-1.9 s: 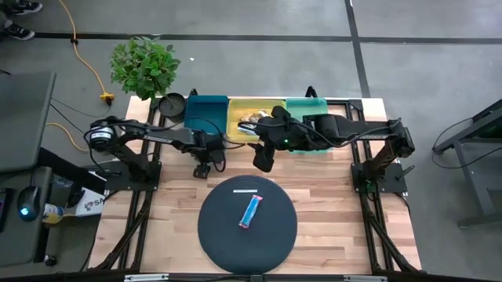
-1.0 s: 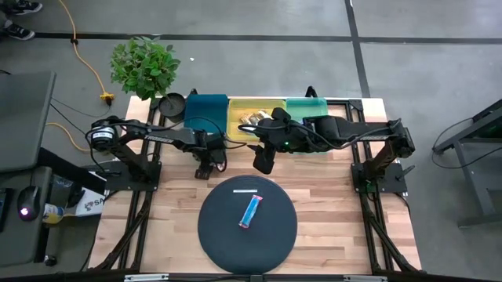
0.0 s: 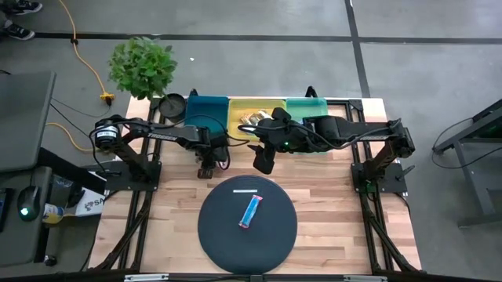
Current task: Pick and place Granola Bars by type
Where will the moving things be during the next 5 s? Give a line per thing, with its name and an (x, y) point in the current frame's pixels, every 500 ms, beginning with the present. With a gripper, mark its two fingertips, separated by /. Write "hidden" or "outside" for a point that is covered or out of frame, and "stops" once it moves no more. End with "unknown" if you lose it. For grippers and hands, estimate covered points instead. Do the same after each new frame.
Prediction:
pink patterned granola bar: (216, 159) (216, 161) (225, 152) (213, 130) (202, 109) (205, 118) (209, 127) stops
robot's left gripper: (215, 163)/(214, 166) (212, 167)/(211, 170) (227, 157)/(226, 161) (219, 115)/(221, 119) (203, 105)/(206, 107) (209, 122)/(211, 125) (210, 123)/(212, 127) (213, 125)/(215, 130) (231, 136)/(231, 141) (223, 166)/(222, 173) (199, 178)/(199, 185)
robot's right gripper: (248, 146)/(254, 134) (249, 146)/(254, 133) (250, 146)/(255, 134) (254, 147)/(259, 134) (258, 139)/(264, 127) (258, 139)/(264, 127) (257, 142)/(263, 129) (258, 143)/(264, 130) (267, 138)/(273, 125) (273, 141)/(278, 128) (272, 164)/(277, 152)

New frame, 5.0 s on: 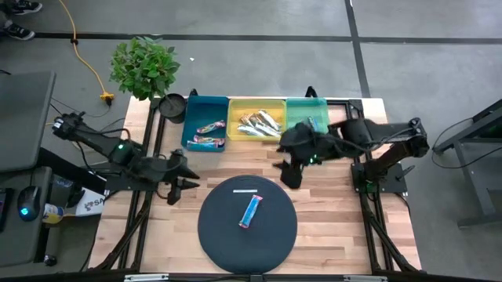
robot's right gripper: (272, 164)/(277, 152) (250, 191)/(248, 177) (254, 203)/(246, 193) (256, 220)/(246, 213) (251, 214)/(241, 208) (255, 215)/(245, 210) (258, 213)/(249, 207) (257, 212)/(250, 207) (254, 207)/(249, 203) (249, 205)/(246, 202) (248, 203)/(247, 202)

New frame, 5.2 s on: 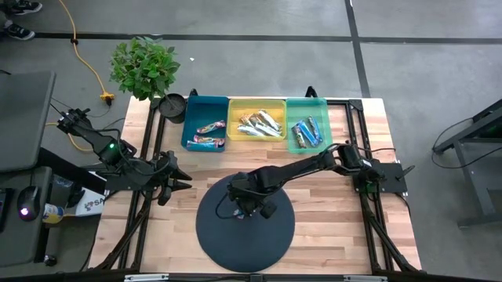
blue and pink granola bar: (246, 206) (222, 181) (212, 157) (203, 134) (204, 133) (206, 133) (207, 135) (209, 137) stops
robot's right gripper: (248, 202)/(247, 201) (228, 182)/(227, 180) (200, 134)/(200, 133) (204, 124)/(204, 123) (208, 134)/(208, 133) (210, 133)/(210, 132) (210, 135)/(210, 133) (208, 136)/(208, 132) (217, 125)/(217, 124) (233, 130)/(233, 130) (278, 140)/(278, 139)

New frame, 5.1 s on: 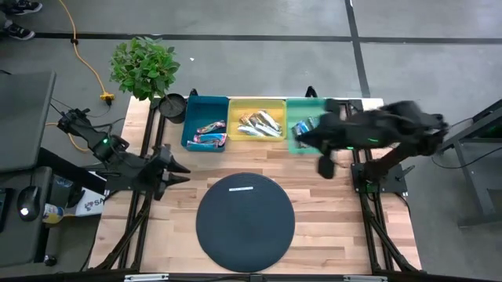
robot's left gripper: (190, 172)/(189, 179) (192, 168)/(192, 175) (200, 163)/(201, 169) (209, 149)/(210, 154) (205, 147)/(206, 153) (200, 147)/(200, 152) (201, 146)/(202, 151) (201, 143)/(201, 149) (201, 147)/(202, 152) (201, 151)/(202, 157) (202, 152)/(202, 159)
robot's right gripper: (292, 139)/(292, 139) (342, 134)/(342, 134) (347, 136)/(347, 136) (348, 130)/(348, 130) (339, 138)/(339, 138) (336, 144)/(336, 144) (329, 143)/(329, 143) (321, 141)/(321, 141) (314, 160)/(314, 160) (314, 163)/(314, 163) (315, 158)/(315, 158)

